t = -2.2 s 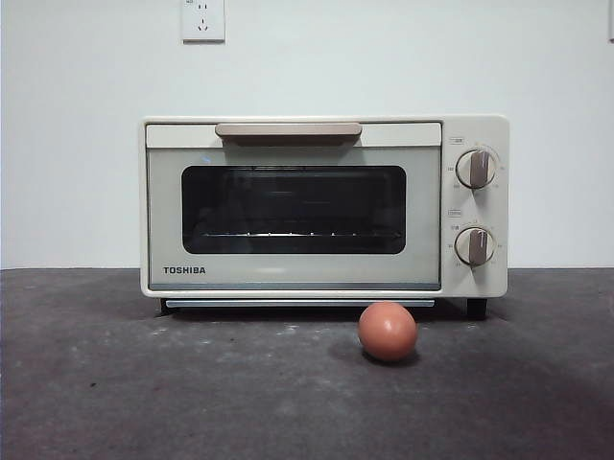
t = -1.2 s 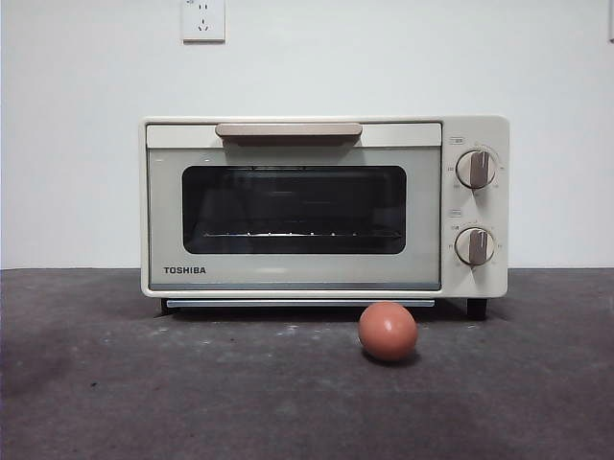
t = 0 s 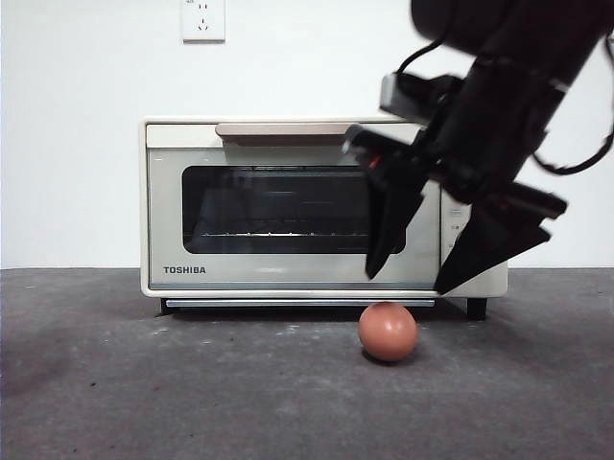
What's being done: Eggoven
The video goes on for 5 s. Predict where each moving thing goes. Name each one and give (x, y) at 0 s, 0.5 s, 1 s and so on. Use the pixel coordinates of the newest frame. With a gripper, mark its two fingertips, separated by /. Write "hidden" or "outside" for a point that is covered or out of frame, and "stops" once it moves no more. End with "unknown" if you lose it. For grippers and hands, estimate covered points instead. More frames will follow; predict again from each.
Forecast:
brown egg: (388, 332) (388, 332) (385, 332) (411, 162) (483, 32) (522, 3) (533, 0) (534, 0) (476, 41) (396, 153) (371, 215)
toaster oven door: (294, 206) (294, 206) (294, 206) (294, 206) (294, 206) (294, 206) (294, 206) (291, 217) (287, 276) (286, 311) (286, 311)
left gripper: outside outside outside (106, 28)/(110, 21) (193, 62)/(197, 56) (246, 104)/(251, 99) (270, 124)/(276, 120) (293, 163)/(300, 158) (275, 126)/(283, 121) (131, 44)/(139, 37) (37, 43)/(46, 35)
right gripper: (370, 278)/(437, 292) (351, 332)/(420, 341) (348, 345)/(408, 352) (373, 167)/(433, 187) (441, 35)/(498, 67) (480, 4)/(535, 34) (492, 0)/(547, 27) (493, 0)/(548, 27) (437, 45)/(491, 69) (364, 159)/(413, 172) (342, 221)/(389, 227)

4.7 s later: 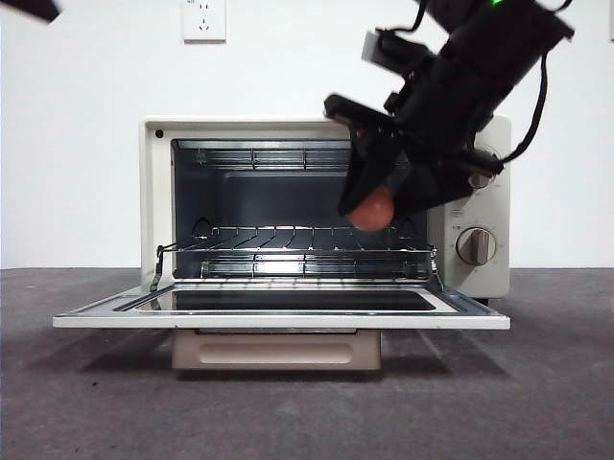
brown egg: (370, 207) (371, 221) (371, 226) (372, 225) (372, 225) (372, 225) (372, 224) (366, 218) stops
toaster oven door: (286, 311) (286, 311) (286, 311) (286, 311) (286, 311) (286, 311) (288, 297) (293, 233) (295, 206) stops
left gripper: (51, 21)/(59, 14) (28, 56)/(38, 48) (19, 70)/(30, 60) (27, 76)/(38, 66) (58, 182)/(67, 175) (96, 311)/(104, 304) (121, 334)/(128, 325) (150, 236)/(153, 229) (159, 153)/(161, 148) (102, 90)/(106, 84) (15, 35)/(22, 27)
right gripper: (342, 213)/(389, 219) (343, 227)/(389, 232) (340, 233)/(390, 242) (349, 189)/(402, 202) outside outside outside outside outside (496, 14)/(535, 42) (499, 60)/(509, 68)

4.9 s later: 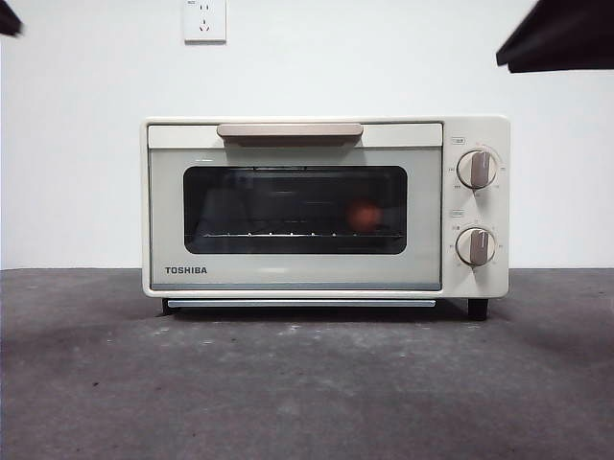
right gripper: (498, 61)/(509, 70) (502, 53)/(508, 59) (502, 45)/(508, 52) (502, 45)/(508, 52) (502, 45)/(508, 52) (501, 45)/(508, 52) (501, 45)/(508, 52) (510, 40)/(517, 47) outside outside outside

